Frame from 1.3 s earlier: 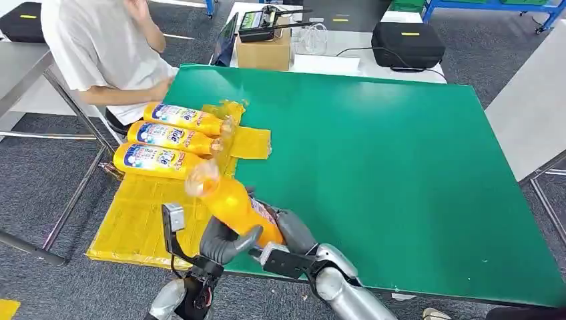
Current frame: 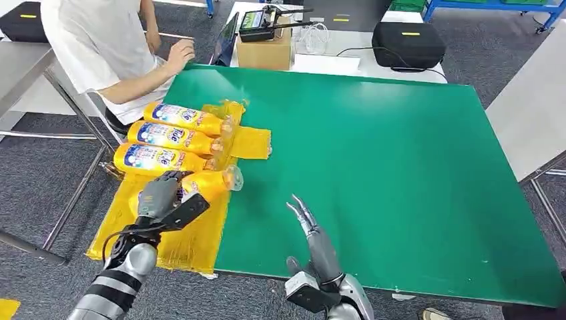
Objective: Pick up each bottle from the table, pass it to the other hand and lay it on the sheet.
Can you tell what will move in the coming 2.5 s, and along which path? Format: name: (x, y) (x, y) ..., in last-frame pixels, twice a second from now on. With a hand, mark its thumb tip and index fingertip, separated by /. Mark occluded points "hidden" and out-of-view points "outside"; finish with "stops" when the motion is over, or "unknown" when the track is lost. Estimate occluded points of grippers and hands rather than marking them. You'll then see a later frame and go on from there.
left robot hand: (188, 206)/(190, 173) (186, 215)/(187, 179) (191, 216)/(193, 174) (198, 214)/(198, 158) (187, 186)/(175, 147) (207, 217)/(173, 182)
right robot hand: (290, 259)/(287, 204) (295, 258)/(291, 202) (299, 254)/(294, 200) (301, 252)/(296, 198) (310, 239)/(341, 189) (336, 239)/(373, 214)
human hand on the left: (187, 42)/(195, 43) (197, 42)/(209, 44) (199, 44)/(214, 49) stops

